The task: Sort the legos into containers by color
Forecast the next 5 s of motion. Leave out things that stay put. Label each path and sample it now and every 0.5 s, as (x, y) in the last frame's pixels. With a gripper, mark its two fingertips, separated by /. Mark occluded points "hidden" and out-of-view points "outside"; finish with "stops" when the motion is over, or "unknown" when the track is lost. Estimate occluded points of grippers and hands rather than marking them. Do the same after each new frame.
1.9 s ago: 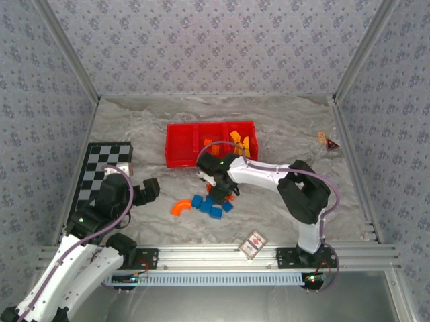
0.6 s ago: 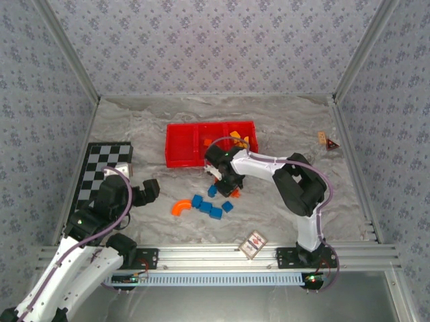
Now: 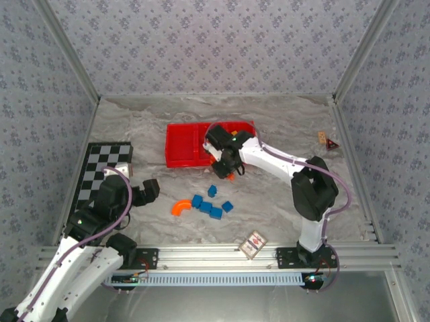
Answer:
long orange lego brick: (222, 168) (215, 156) (208, 146) (204, 143) stops
curved orange lego piece: (181, 207) (181, 207) (181, 207) (181, 207) (181, 207) (181, 206) (182, 206) (184, 205) (184, 204) (180, 191) (196, 157)
robot's left gripper: (128, 188)/(153, 182) (128, 188)/(152, 182) (127, 187)/(152, 182) (128, 188)/(153, 182) (154, 184)/(176, 192) (167, 193)/(178, 205) (173, 198)/(177, 203) (182, 200)/(182, 201) (181, 199)/(182, 200) (176, 185)/(176, 185) (190, 149)/(190, 149)
robot's right gripper: (222, 173)/(227, 169) (211, 148)/(217, 146) (201, 140)/(217, 138) (209, 135)/(233, 130) (258, 131)/(282, 128) (260, 131)/(284, 128) (261, 133)/(285, 130) (262, 133)/(286, 131) stops

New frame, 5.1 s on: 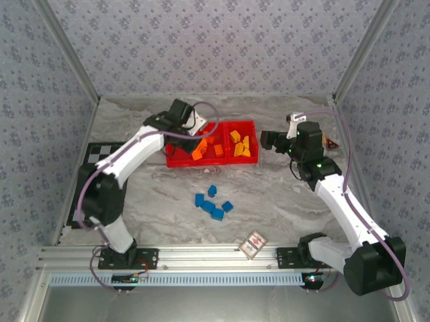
curved orange lego piece: (200, 150) (205, 151) (211, 152) hidden hidden hidden (213, 152) stops
robot's left gripper: (193, 144)/(193, 144) (203, 132)/(203, 132) (198, 132)/(209, 137) (182, 124)/(204, 133) (196, 165)/(216, 177) (201, 181)/(216, 189) (205, 188)/(217, 194) (210, 193)/(215, 196) (187, 165)/(193, 166) (170, 147)/(176, 147) (175, 142)/(184, 142)
robot's right gripper: (266, 132)/(290, 133) (267, 133)/(291, 133) (267, 133)/(291, 134) (267, 137)/(290, 139) (271, 136)/(294, 140) (269, 138)/(292, 141) stops

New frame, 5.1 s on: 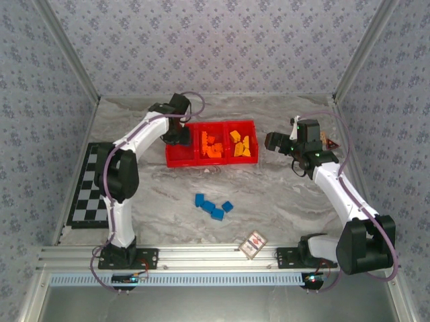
robot's left gripper: (176, 142)/(184, 142) (169, 160)/(187, 160) (184, 183)/(206, 186) (190, 190)/(207, 192) (190, 196)/(206, 198) (191, 198)/(204, 199) (191, 201)/(200, 202) (190, 199)/(198, 200) (182, 185)/(190, 186) (161, 151)/(169, 150) (174, 135)/(182, 135)

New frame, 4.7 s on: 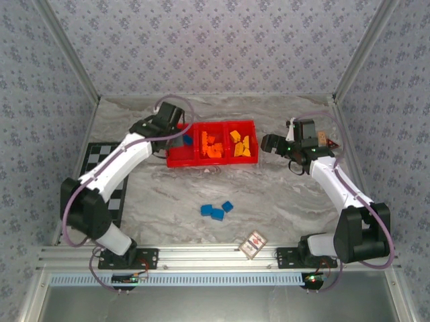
robot's left gripper: (167, 139)/(175, 138) (175, 139)/(182, 138) (175, 136)/(183, 136) (172, 136)/(182, 135) (158, 144)/(180, 142) (159, 173)/(183, 173) (200, 202)/(210, 225) (199, 197)/(199, 222) (200, 200)/(199, 222) (208, 198)/(207, 218) (209, 201)/(208, 214)
robot's right gripper: (266, 143)/(287, 149) (266, 142)/(287, 148) (263, 143)/(284, 148) (263, 142)/(284, 148) (262, 143)/(283, 148) (254, 153)/(276, 156) (260, 166)/(282, 169) (264, 165)/(287, 168) (266, 164)/(288, 168) stops

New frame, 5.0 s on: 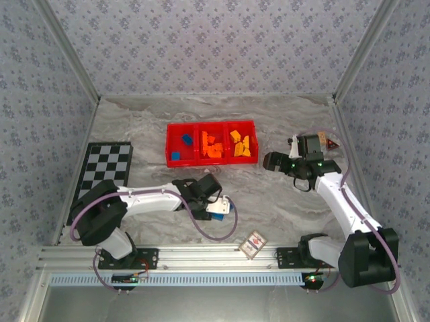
blue lego brick: hidden hidden (208, 191) (208, 191) (208, 191) hidden hidden hidden hidden hidden (180, 144)
robot's left gripper: (209, 201)/(208, 214) (204, 190)/(204, 191) (180, 165)/(182, 168) (193, 172)/(198, 188) (206, 183)/(206, 200) (210, 185)/(209, 199) (211, 187)/(210, 193) (195, 164)/(198, 170) (178, 136)/(183, 140) (170, 135)/(187, 147) (146, 124)/(171, 133)

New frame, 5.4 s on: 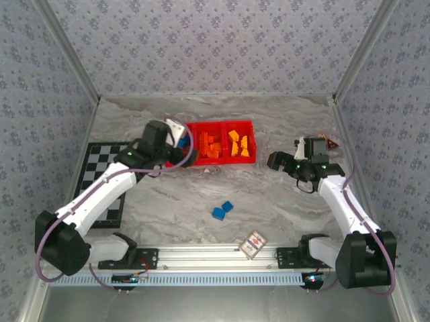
blue lego brick: (218, 214) (218, 214) (218, 214) hidden hidden hidden hidden hidden hidden hidden (183, 155)
robot's left gripper: (170, 142)/(192, 151) (197, 189)/(220, 199) (205, 202)/(226, 213) (210, 211)/(227, 219) (212, 216)/(223, 220) (206, 210)/(216, 213) (167, 157)/(177, 157) (167, 137)/(177, 137) (174, 147)/(184, 147) (175, 155)/(186, 154) (170, 146)/(192, 145)

